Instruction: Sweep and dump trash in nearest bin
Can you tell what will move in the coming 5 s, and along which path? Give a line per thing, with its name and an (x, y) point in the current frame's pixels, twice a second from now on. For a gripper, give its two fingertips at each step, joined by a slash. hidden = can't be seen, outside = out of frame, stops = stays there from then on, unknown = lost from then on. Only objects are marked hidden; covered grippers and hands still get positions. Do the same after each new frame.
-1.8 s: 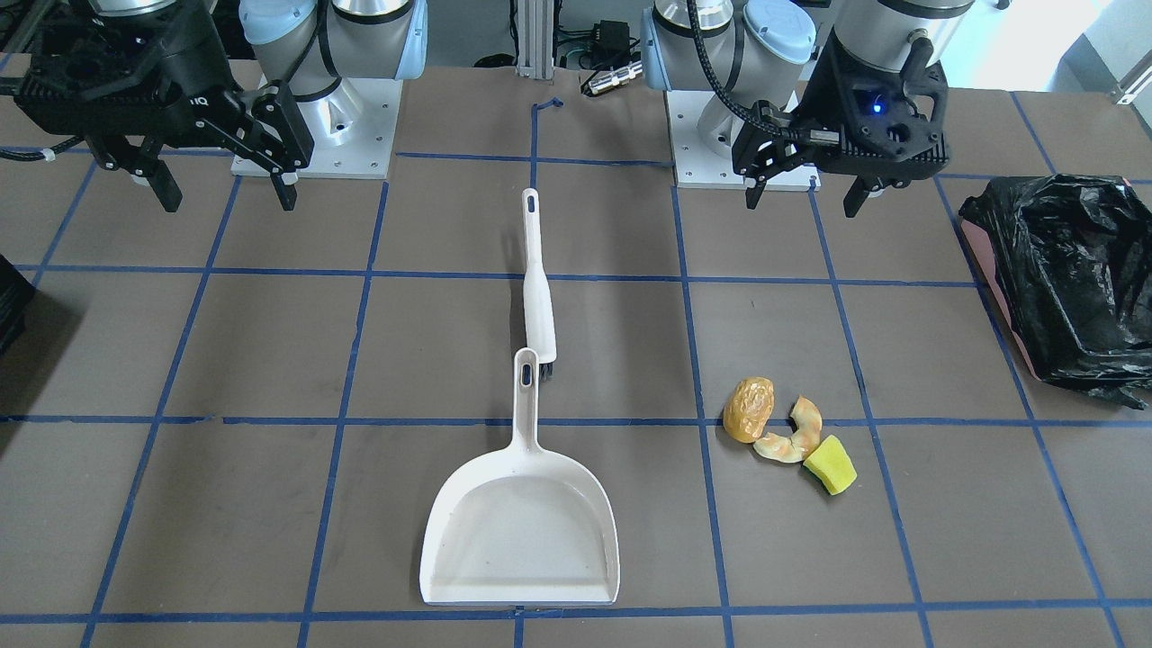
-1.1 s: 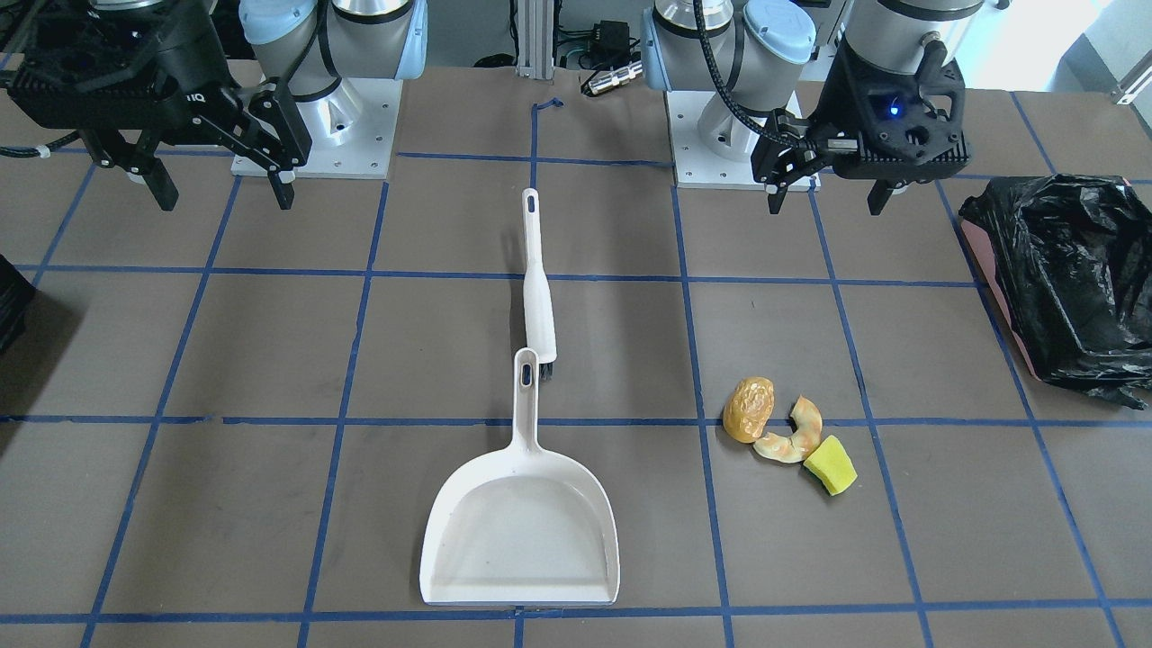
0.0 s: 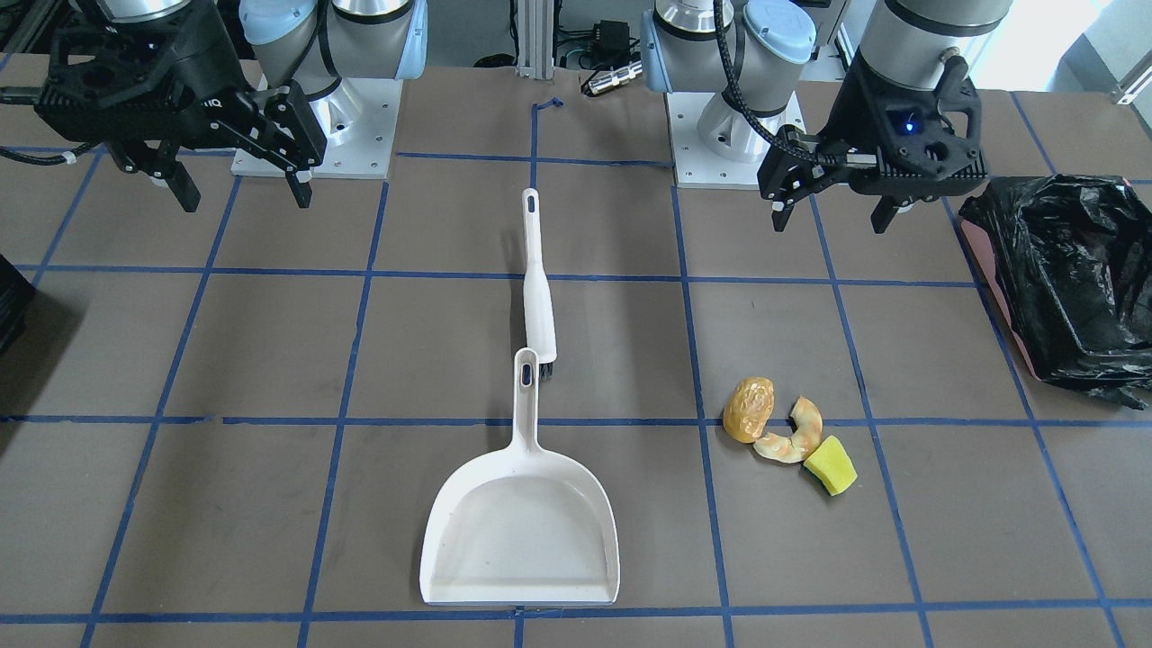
white dustpan: (520, 509) (520, 509) (520, 509) (520, 509) (520, 509) (520, 509) (520, 509) (520, 509) (528, 519) (539, 532) (551, 544)
robot's left gripper: (865, 230)/(776, 228) (834, 262)/(749, 256) (828, 283)/(745, 278) (773, 337)/(694, 337) (672, 386)/(596, 384) (599, 399)/(525, 391) (559, 406)/(490, 397) (550, 401)/(485, 391) (549, 390)/(498, 382) (535, 387)/(511, 384) (548, 395)/(522, 391)
robot's right gripper: (305, 197)/(201, 199) (321, 182)/(223, 185) (342, 178)/(244, 182) (454, 188)/(370, 199) (534, 206)/(469, 217) (562, 222)/(505, 234) (566, 224)/(510, 231) (555, 215)/(505, 221) (550, 216)/(514, 220) (541, 218)/(523, 220) (540, 216)/(524, 216)

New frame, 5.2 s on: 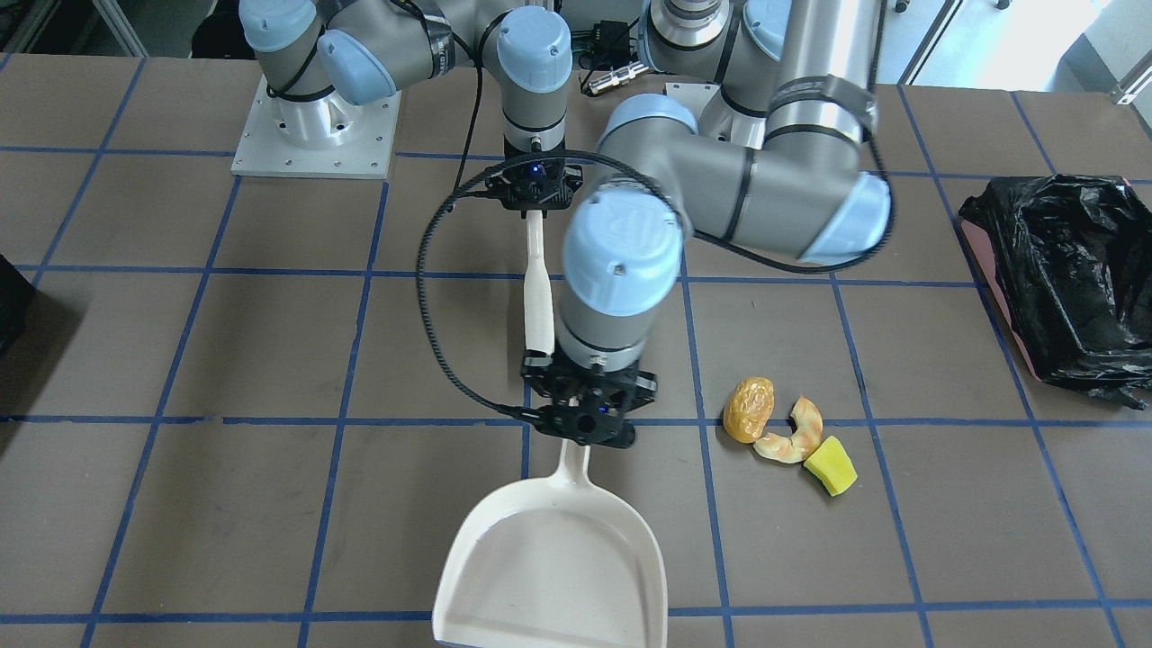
white dustpan: (554, 549) (766, 545) (871, 516) (907, 470) (939, 429) (930, 430) (922, 432) stops
white hand brush: (536, 290) (543, 292) (573, 305) (619, 323) (664, 342) (699, 360) (736, 379) (779, 402) (822, 425) (809, 425) (759, 411)
golden oval bread roll: (749, 409) (749, 409) (749, 409) (749, 409) (749, 409) (749, 409) (755, 409) (803, 413) (851, 416) (869, 413) (868, 406)
curved croissant piece: (792, 434) (792, 434) (792, 434) (792, 434) (792, 434) (792, 434) (797, 434) (840, 433) (883, 432) (900, 430) (900, 428)
yellow sponge piece: (830, 464) (830, 464) (830, 464) (830, 464) (830, 464) (830, 464) (834, 465) (872, 467) (909, 469) (922, 469) (920, 467)
robot's left gripper: (590, 409)/(563, 403) (815, 427)/(786, 417) (1007, 406)/(981, 389) (1079, 384)/(1059, 363) (1072, 400)/(1061, 377) (1061, 425)/(1054, 402) (1050, 445)/(1044, 422) stops
robot's right gripper: (542, 215)/(525, 215) (553, 217)/(536, 215) (609, 234)/(591, 231) (664, 257)/(646, 253) (706, 272)/(689, 266) (750, 296)/(733, 288) (775, 314)/(758, 307) (792, 325)/(773, 323) (791, 339)/(773, 343) (821, 348)/(802, 354) (821, 339)/(801, 340)

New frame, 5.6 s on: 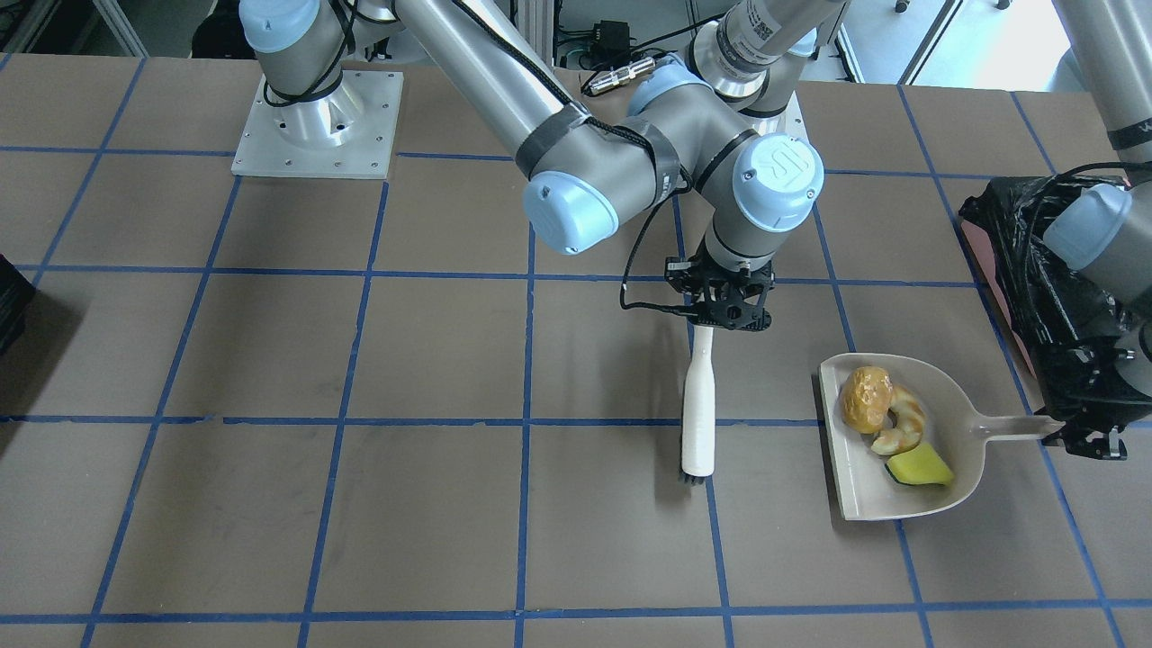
white dustpan: (914, 436) (997, 394) (1078, 352) (1119, 289) (1138, 259) (1145, 247) (1150, 236) (1150, 222) (1150, 214) (1150, 206) (1150, 202)
white hand brush: (700, 394) (614, 348) (531, 304) (527, 302) stops
golden oval bread roll: (868, 398) (948, 358) (1027, 318) (1087, 264) (1114, 237) (1121, 224) (1129, 211) (1041, 261) (1038, 257) stops
curved croissant piece: (900, 425) (985, 385) (1068, 345) (1126, 288) hidden hidden hidden (1116, 260) (1096, 278) (1076, 295) (1066, 304)
yellow sponge piece: (918, 464) (1014, 418) (1105, 373) hidden hidden hidden hidden hidden hidden hidden hidden
robot's left gripper: (1045, 441)/(1038, 418) (1080, 405)/(1068, 381) outside outside outside outside outside outside outside outside outside
robot's right gripper: (711, 300)/(692, 298) (601, 242)/(583, 240) (541, 223)/(524, 222) (536, 222)/(519, 221) (536, 222)/(518, 221) (537, 224)/(519, 224) (547, 224)/(507, 222) (547, 224)/(508, 222) (549, 224)/(509, 222) (566, 230)/(515, 228) (522, 220)/(448, 220)

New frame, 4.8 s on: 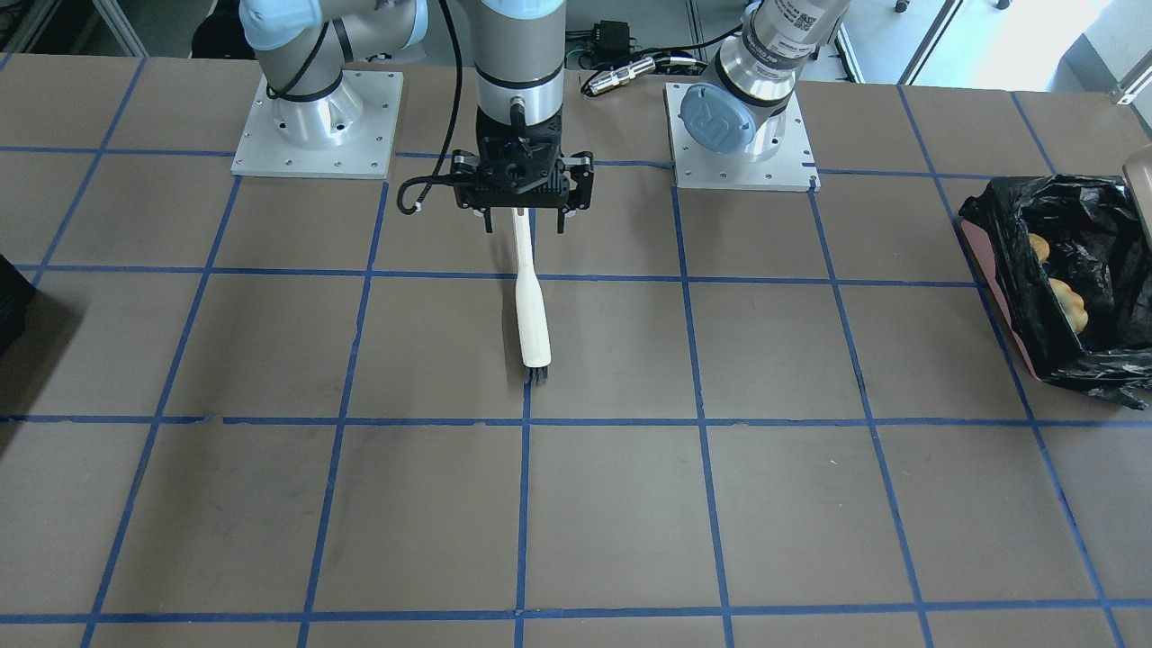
white dustpan: (1150, 202) hidden hidden hidden hidden hidden (1150, 410) (1118, 464) (1004, 524) (820, 540) (684, 540)
robot's left gripper: outside outside outside outside outside outside outside outside (1075, 395)/(1037, 388) (849, 402)/(818, 397) (705, 395)/(677, 389)
robot's right gripper: (559, 229)/(497, 227) (452, 206)/(370, 208) (320, 179)/(241, 181) (294, 195)/(196, 196) (270, 210)/(162, 209) (277, 209)/(173, 208) (281, 208)/(177, 207) (285, 207)/(182, 208) (288, 211)/(186, 211) (293, 215)/(194, 215) (294, 219)/(195, 218)

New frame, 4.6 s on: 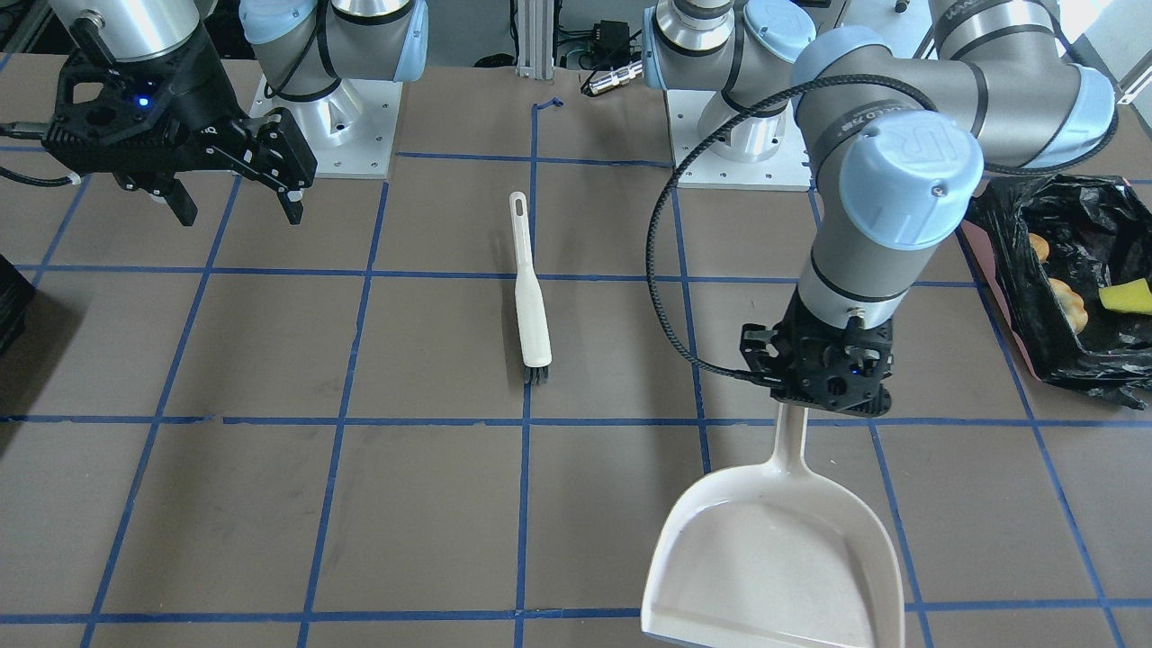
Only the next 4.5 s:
white dustpan: (778, 544) (655, 538) (573, 532) (525, 520) (518, 509) (515, 497) (513, 486) stops
robot's left gripper: (809, 398)/(779, 392) (678, 394)/(650, 388) (597, 392)/(570, 388) (559, 387)/(533, 384) (552, 381)/(527, 378) (552, 376)/(527, 373) (540, 363)/(515, 361) (556, 356)/(493, 350) (611, 370)/(537, 366) (809, 365)/(726, 356)
robot's right gripper: (294, 216)/(194, 216) (294, 218)/(194, 218) (291, 219)/(192, 218) (292, 220)/(193, 219) (295, 222)/(198, 221) (307, 227)/(215, 226) (308, 226)/(216, 226) (297, 221)/(200, 220) (287, 228)/(186, 224) (309, 245)/(208, 239)

